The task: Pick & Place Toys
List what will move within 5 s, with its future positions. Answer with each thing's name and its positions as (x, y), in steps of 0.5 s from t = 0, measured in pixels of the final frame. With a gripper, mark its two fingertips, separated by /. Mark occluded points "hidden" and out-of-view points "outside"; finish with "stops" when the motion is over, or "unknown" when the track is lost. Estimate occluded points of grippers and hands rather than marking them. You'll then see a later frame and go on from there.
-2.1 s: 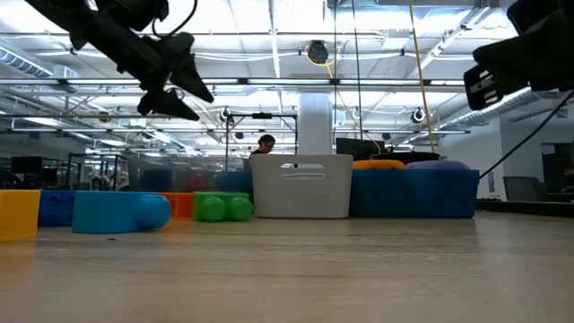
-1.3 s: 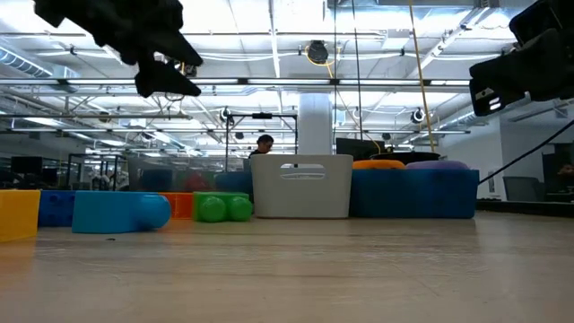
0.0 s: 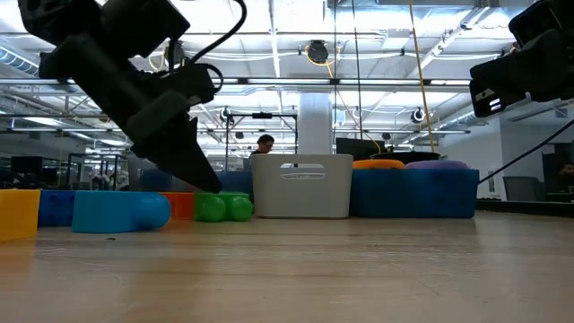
green toy block: (222, 206) (229, 208) (235, 209) (241, 209) (252, 210) (252, 213) (240, 213) (236, 213) (237, 213) (241, 213) (242, 208)
orange toy block: (187, 205) (197, 206) (208, 206) (212, 206) stops
light blue toy block: (120, 212) (120, 212) (120, 212) (126, 210) (133, 209) stops
robot's left gripper: (215, 188)/(221, 187) (214, 183)/(199, 166) (233, 139)/(208, 152) (250, 184)/(227, 215) (253, 204)/(237, 223) (261, 192)/(237, 181) (228, 145)/(236, 96) (219, 148)/(246, 116) (223, 208)/(257, 188) (211, 233)/(244, 222) (233, 228)/(244, 222)

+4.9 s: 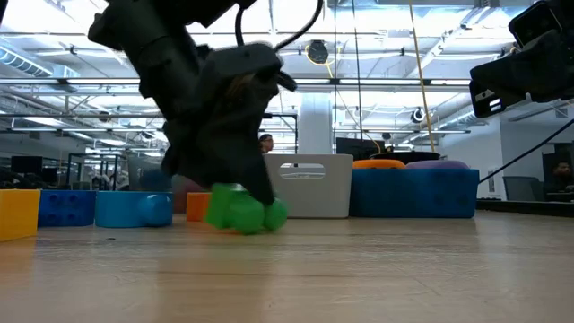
green toy block: (244, 209) (236, 205) (219, 90) (197, 57) (195, 110) (197, 151) (200, 162) (204, 167) (206, 170) (206, 170) hidden
robot's left gripper: (226, 228)/(241, 222) (249, 218)/(253, 216) (249, 90)/(249, 88) (218, 31)/(218, 30) (207, 109)/(208, 109) (215, 148)/(215, 148) (214, 154)/(223, 150) (205, 135)/(216, 128) (212, 98)/(223, 80) (204, 120)/(216, 100) (194, 188)/(217, 179)

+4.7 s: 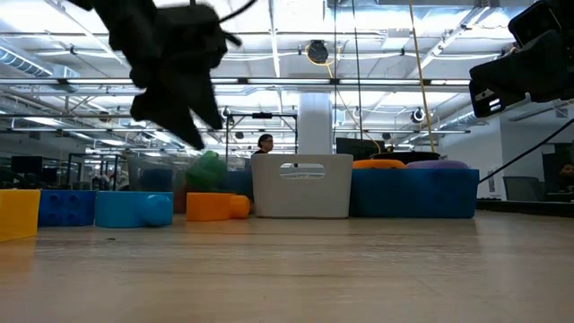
orange toy block: (216, 206) (217, 206) (217, 206) (218, 206) (218, 205) (213, 157) (198, 102) (173, 119) (166, 150) (165, 158) (168, 163)
robot's left gripper: (203, 146)/(219, 128) (194, 200)/(217, 196) (204, 196)/(227, 194) (206, 215)/(230, 217) (212, 215)/(228, 216) (213, 176)/(226, 171) (197, 103)/(208, 96) (175, 121)/(188, 119) (160, 166)/(175, 165) (155, 168)/(175, 167) (159, 159)/(183, 157)

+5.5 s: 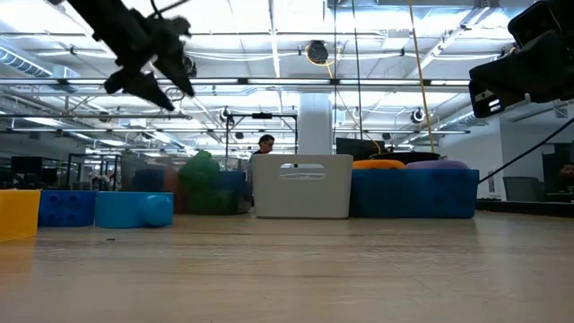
small dark green toy piece: hidden hidden hidden hidden hidden hidden (167, 149) (222, 96) (231, 105) (222, 141) (228, 148)
robot's left gripper: (175, 113)/(194, 100) (157, 85)/(167, 56) (90, 158)/(108, 144) (82, 195)/(103, 195) (83, 208)/(104, 211) (110, 205)/(122, 206) (171, 156)/(179, 152) (237, 81)/(246, 73) (230, 108)/(239, 103) (224, 140)/(234, 137) (229, 148)/(239, 143)

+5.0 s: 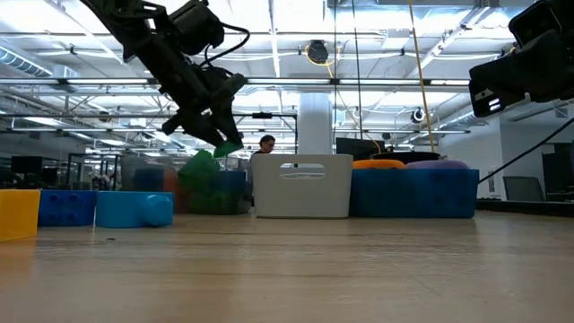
dark blue toy block: (66, 208) (66, 208) (66, 208) (66, 208) (66, 208) (66, 208) (72, 208) (86, 208) (96, 208) stops
small dark green toy piece: (228, 148) (233, 167) hidden hidden hidden hidden hidden hidden hidden hidden hidden
robot's left gripper: (229, 148)/(239, 143) (236, 167)/(247, 163) (234, 159)/(251, 150) (229, 72)/(237, 47) (160, 60)/(147, 18) (53, 153)/(18, 139) (25, 201)/outside (65, 206)/(11, 223) (59, 223)/(7, 242) (53, 229)/(10, 245) (59, 229)/(35, 240)

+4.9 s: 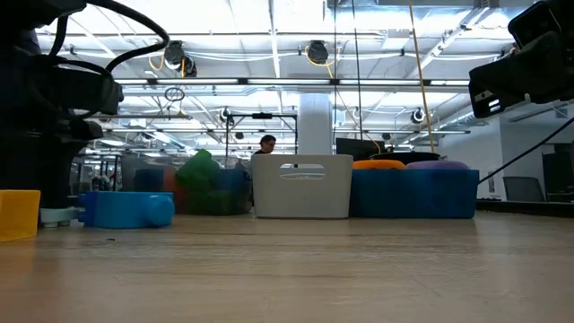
green toy block: (198, 170) (198, 170) (198, 170) (198, 170) (198, 170) (198, 171) (196, 175) (193, 177) stops
flat pale grey toy piece: (47, 216) (59, 187) (140, 92) (177, 109) (175, 153) (166, 163) (161, 167) hidden hidden hidden (160, 170)
robot's left gripper: (57, 230)/(36, 239) (81, 195)/(65, 199) (157, 97)/(154, 93) (185, 106)/(193, 106) (187, 149)/(197, 148) (182, 153)/(200, 152) (203, 121)/(217, 105) (174, 125)/(186, 102) (129, 191)/(154, 187) (119, 215)/(147, 215) (105, 218)/(128, 220)

